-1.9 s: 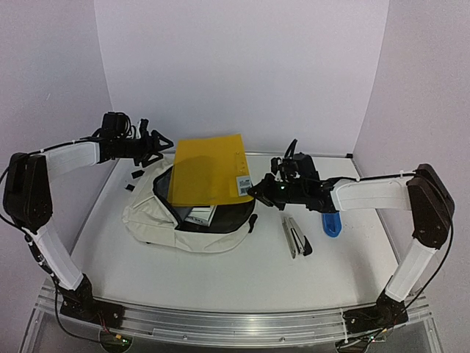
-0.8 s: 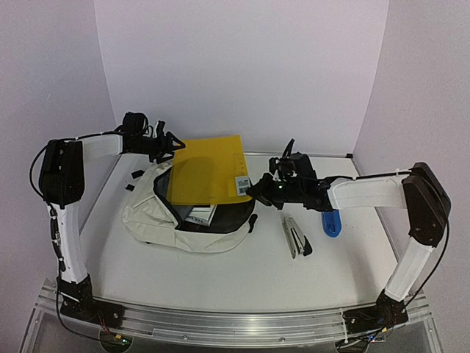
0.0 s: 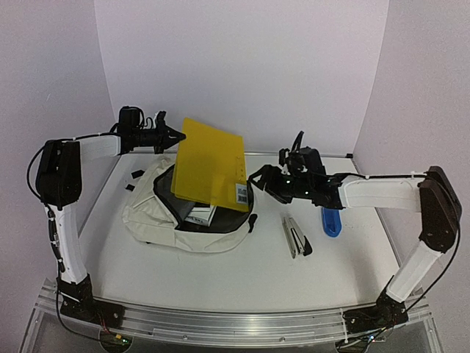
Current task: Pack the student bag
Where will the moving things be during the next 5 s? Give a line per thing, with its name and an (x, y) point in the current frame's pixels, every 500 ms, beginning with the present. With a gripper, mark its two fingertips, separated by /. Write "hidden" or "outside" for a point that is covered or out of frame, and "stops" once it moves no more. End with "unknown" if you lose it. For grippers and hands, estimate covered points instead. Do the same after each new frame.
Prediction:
yellow folder: (210, 165) (202, 156) (201, 172) (207, 195) (214, 204) (223, 201) (252, 163) (278, 133) (279, 140) (267, 163) (256, 185)
cream backpack: (188, 208) (188, 208) (188, 208) (188, 208) (188, 208) (188, 208) (188, 208) (188, 208) (188, 207) (186, 203) (184, 199)
black and white book: (195, 199) (195, 199) hidden hidden hidden hidden hidden (195, 199) (195, 198) (190, 196) (184, 194)
robot's left gripper: (184, 137)/(184, 136) (178, 104)/(178, 104) (175, 127)/(175, 126) (187, 143)/(187, 143) (199, 153)/(199, 153) (202, 155)/(203, 152) (147, 156)/(164, 141) (151, 183)/(165, 170) (163, 182)/(165, 181) (161, 150)/(161, 150) (164, 144)/(165, 143)
robot's right gripper: (251, 178)/(266, 188) (281, 116)/(303, 125) (252, 125)/(272, 123) (246, 150)/(255, 147) (242, 162)/(244, 161) (243, 166)/(243, 166) (291, 122)/(291, 122) (314, 116)/(314, 116) (316, 119)/(316, 119) (304, 143)/(304, 143) (293, 162)/(293, 162)

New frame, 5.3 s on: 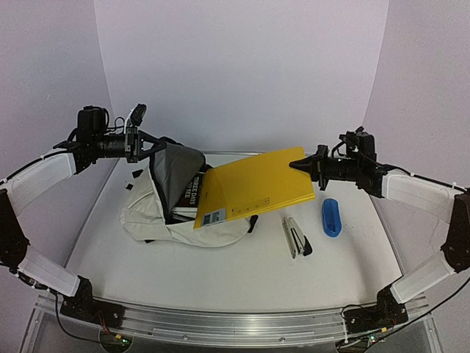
yellow folder: (253, 186) (243, 185) (230, 187) (216, 189) (206, 191) (195, 193) (184, 198) (181, 203) (184, 207) hidden hidden
cream backpack: (184, 199) (180, 201) (175, 202) (170, 203) (173, 204) (177, 206) (179, 209) (178, 211) (180, 213) stops
robot's left gripper: (166, 145)/(166, 144) (169, 147)/(169, 146) (172, 148)/(172, 148) (168, 148)/(168, 148) (174, 154)/(174, 154) (209, 169)/(209, 168) (225, 178)/(225, 178) (226, 181)/(226, 181) (226, 177)/(233, 177) (144, 181)/(160, 165) (130, 186)/(150, 169)
robot's right gripper: (291, 165)/(291, 165) (279, 173)/(279, 173) (252, 176)/(252, 176) (248, 180)/(248, 180) (234, 174)/(234, 174) (225, 184)/(225, 184) (208, 188)/(208, 188) (214, 190)/(222, 196) (261, 149)/(275, 158) (247, 191)/(259, 194) (244, 193)/(244, 193)

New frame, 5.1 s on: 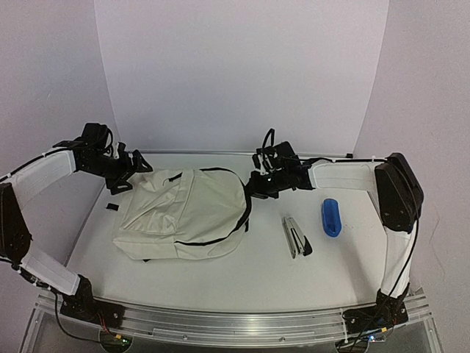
cream backpack: (180, 214) (184, 213) (185, 213) (184, 213) (184, 213) (184, 213) (184, 213) (184, 213) (188, 213) (201, 208) (211, 205)
robot's left gripper: (132, 187)/(151, 170) (161, 170)/(173, 154) (178, 160)/(190, 147) (130, 172)/(148, 156) (122, 207)/(139, 188) (146, 186)/(159, 171) (136, 173)/(154, 162) (130, 196)/(149, 180) (143, 207)/(153, 196) (157, 211)/(170, 200) (145, 193)/(165, 179)
robot's right gripper: (244, 193)/(244, 193) (246, 215)/(246, 215) (233, 218)/(250, 219) (232, 180)/(254, 183) (224, 197)/(231, 198) (215, 217)/(219, 217) (228, 185)/(241, 187) (231, 207)/(239, 210) (224, 207)/(231, 211) (239, 200)/(239, 200) (260, 172)/(265, 175)

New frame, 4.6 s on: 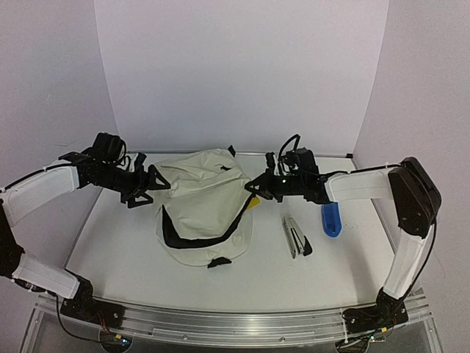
yellow folder: (209, 196) hidden hidden hidden hidden hidden hidden (168, 191) (171, 194) (175, 197) (178, 201)
cream backpack: (204, 207) (213, 204) (213, 202) (204, 203) (194, 203) (188, 203) (190, 203) (185, 203) (181, 204) (182, 206) (185, 208)
robot's left gripper: (153, 200)/(170, 187) (150, 194)/(170, 179) (166, 203)/(183, 187) (166, 199)/(183, 186) (163, 184)/(189, 190) (183, 179)/(209, 194) (199, 188)/(224, 206) (191, 188)/(192, 189) (178, 178)/(178, 178) (183, 183)/(184, 184) (186, 187)/(186, 187)
robot's right gripper: (248, 187)/(248, 187) (263, 166)/(274, 171) (271, 174)/(283, 180) (265, 189)/(265, 189) (230, 187)/(230, 187) (216, 188)/(216, 188) (216, 180)/(216, 180) (220, 171)/(232, 179) (213, 189)/(233, 188) (214, 196)/(226, 194) (235, 209)/(235, 209)

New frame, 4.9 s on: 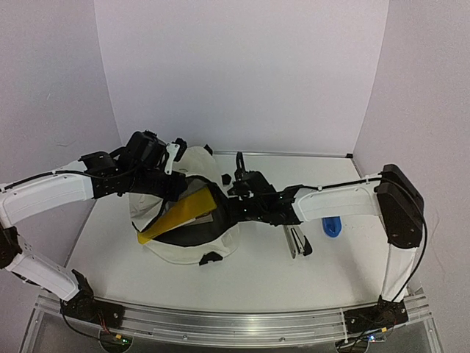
yellow folder: (177, 200) (181, 203) (185, 205) (185, 205) (185, 205) (186, 205) (186, 205) hidden hidden hidden hidden
cream backpack: (184, 207) (189, 210) (195, 212) (195, 212) (195, 212) (195, 211) (194, 211) (194, 212) stops
robot's left gripper: (185, 187)/(186, 187) (197, 193)/(197, 193) (203, 197)/(204, 197) (204, 197)/(204, 197) (204, 198)/(205, 198) (205, 199)/(206, 199) (210, 167)/(230, 171) (213, 181)/(235, 180) (218, 180)/(237, 175) (221, 177)/(239, 173) (215, 183)/(239, 184)
robot's right gripper: (233, 208)/(233, 208) (243, 219)/(253, 218) (226, 196)/(237, 201) (230, 202)/(239, 208) (231, 203)/(238, 207) (236, 200)/(238, 201) (241, 200)/(241, 200) (244, 206)/(244, 206) (247, 221)/(247, 221) (236, 239)/(236, 239) (237, 235)/(237, 235)

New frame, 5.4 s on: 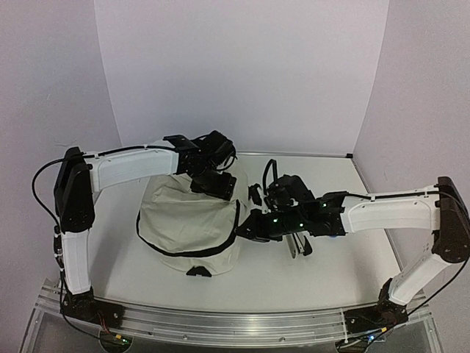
cream backpack: (192, 215) (191, 215) (200, 208) (207, 201) stops
robot's left gripper: (209, 191)/(230, 196) (219, 193)/(220, 194) (225, 178)/(228, 178) (238, 171)/(240, 170) (227, 167)/(246, 166) (241, 195)/(263, 197) (250, 202)/(253, 202) (257, 198)/(257, 198) (249, 202)/(254, 202) (189, 168)/(212, 161) (150, 199)/(169, 188)
robot's right gripper: (238, 233)/(238, 233) (238, 232)/(238, 232) (240, 227)/(240, 227) (242, 223)/(242, 223) (248, 224)/(248, 224) (251, 224)/(251, 224) (251, 225)/(251, 225) (236, 230)/(236, 230) (221, 233)/(221, 233) (229, 228)/(229, 228) (232, 228)/(232, 228)

